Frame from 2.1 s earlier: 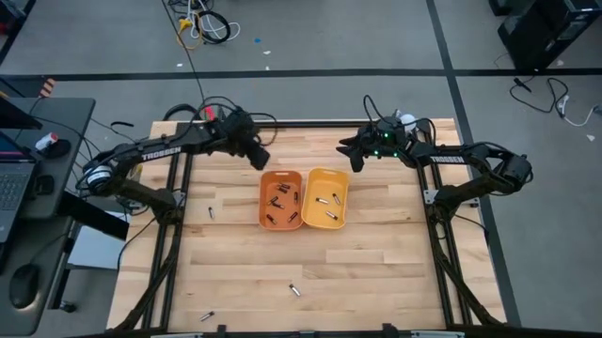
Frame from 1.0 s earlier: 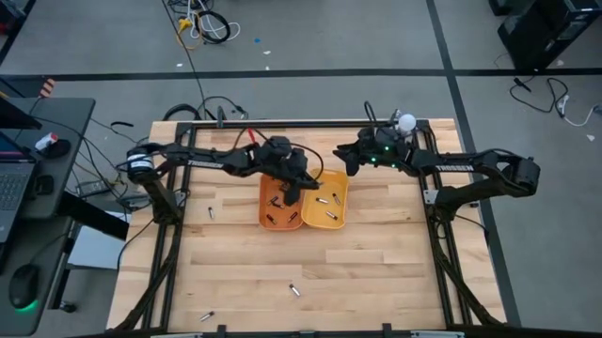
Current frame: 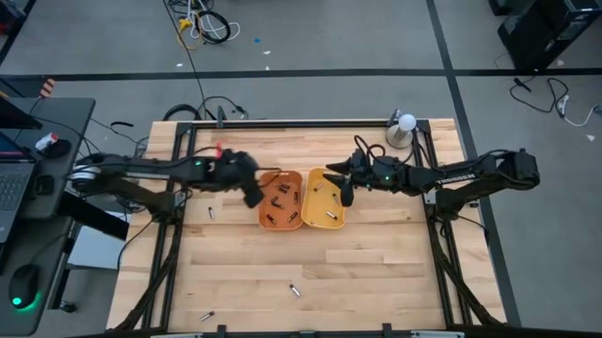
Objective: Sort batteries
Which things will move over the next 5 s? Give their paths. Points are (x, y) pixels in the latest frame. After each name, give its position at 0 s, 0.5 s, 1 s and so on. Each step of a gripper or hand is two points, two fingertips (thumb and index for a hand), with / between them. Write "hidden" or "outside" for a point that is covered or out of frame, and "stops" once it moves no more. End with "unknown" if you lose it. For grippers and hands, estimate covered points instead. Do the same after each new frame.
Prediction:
silver battery: (211, 212) (211, 212) hidden hidden hidden hidden hidden hidden (319, 190) stops
silver battery: (315, 223) (318, 214) (320, 205) (322, 200) (321, 201) (321, 202) (321, 202) (321, 202) (321, 205) (324, 216) (325, 219)
robot's left gripper: (255, 171)/(261, 180) (219, 195)/(228, 200) (210, 209)/(217, 212) (209, 218)/(215, 221) (219, 214)/(220, 215) (248, 198)/(248, 198) (296, 204)/(296, 204) (317, 199)/(317, 199) (322, 187)/(322, 195) (308, 203)/(307, 213) (302, 226)/(301, 236)
robot's right gripper: (323, 175)/(326, 168) (323, 177)/(326, 169) (323, 178)/(326, 170) (324, 180)/(327, 172) (324, 179)/(327, 171) (325, 175)/(329, 168) (338, 168)/(342, 162) (339, 176)/(343, 170) (337, 181)/(341, 175) (323, 223)/(323, 216) (308, 260)/(306, 252)

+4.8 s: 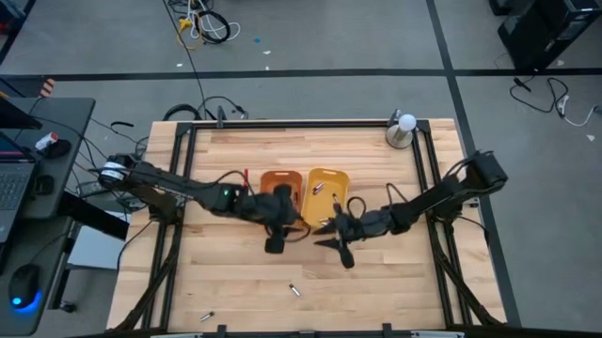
silver battery: (294, 290) (294, 290) (294, 290) (294, 290) (294, 290) (295, 289) (294, 286) (289, 283) (287, 283) (290, 277) (294, 266)
robot's left gripper: (304, 219)/(302, 229) (293, 235)/(294, 245) (272, 253)/(275, 263) (250, 277)/(253, 286) (227, 302)/(229, 311) (223, 303)/(224, 312) (224, 300)/(226, 309) (224, 299)/(227, 308) (226, 298)/(228, 307) (226, 297)/(228, 306) (232, 284)/(234, 294)
robot's right gripper: (315, 243)/(314, 235) (298, 275)/(296, 266) (288, 284)/(288, 276) (293, 293)/(293, 285) (294, 289)/(295, 281) (294, 288)/(295, 279) (295, 298)/(295, 284) (297, 286)/(298, 281) (293, 286)/(294, 277) (292, 280)/(292, 275) (296, 283)/(296, 282)

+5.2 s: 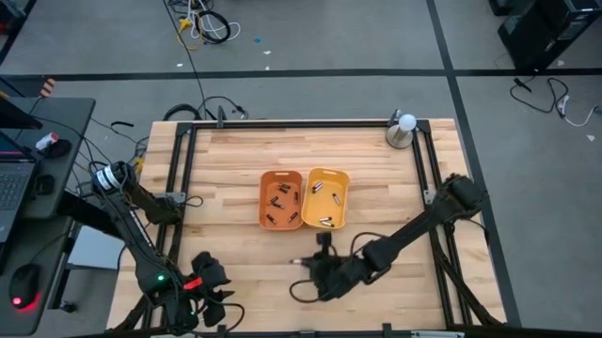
silver battery: (296, 261) hidden hidden (328, 201) (328, 201) (328, 201) (328, 201) (328, 201) (328, 201) hidden hidden
robot's left gripper: (231, 283)/(233, 293) (231, 283)/(233, 293) (236, 277)/(238, 284) (207, 313)/(209, 319) (204, 313)/(207, 323) (206, 310)/(207, 310) (235, 281)/(235, 281) (299, 238)/(299, 239) (329, 203)/(329, 204) (328, 190)/(331, 202) (325, 191)/(326, 202)
robot's right gripper: (301, 265)/(301, 265) (329, 215)/(330, 214) (331, 210)/(335, 201) (322, 225)/(328, 210) (322, 230)/(328, 215) (322, 232)/(328, 218) (328, 232)/(333, 219) (356, 215)/(362, 204) (367, 216)/(373, 207) (372, 210)/(379, 202) (377, 197)/(380, 194)

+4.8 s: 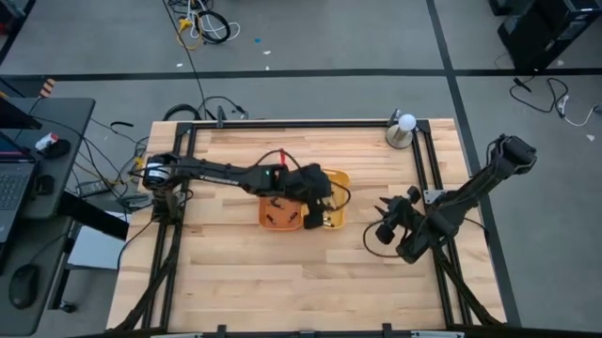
robot's left gripper: (332, 196)/(333, 208) (308, 182)/(309, 190) (281, 185)/(282, 188) (275, 180)/(275, 183) (263, 187)/(264, 189) (253, 188)/(254, 191) (250, 189)/(250, 192) (247, 184)/(247, 186) (242, 185)/(242, 187) (236, 186)/(236, 188) (236, 189)/(236, 191)
robot's right gripper: (375, 207)/(380, 200) (367, 196)/(368, 196) (360, 182)/(360, 182) (345, 180)/(345, 180) (342, 185)/(342, 185) (352, 186)/(352, 186) (370, 192)/(370, 192) (377, 190)/(377, 190) (381, 185)/(381, 185) (380, 186)/(380, 186) (375, 190)/(375, 190)

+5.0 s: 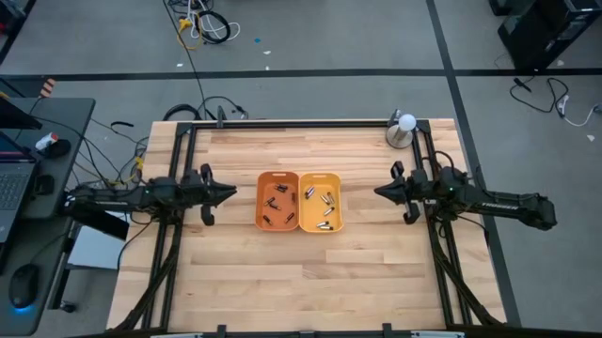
human hand: outside outside outside outside outside outside outside outside (1, 309)/(19, 291) (1, 284)/(16, 265) (2, 286)/(18, 269)
robot's right gripper: (375, 190)/(375, 190) (374, 194)/(374, 194) (381, 205)/(381, 205) (383, 198)/(383, 198) (388, 195)/(388, 195) stops

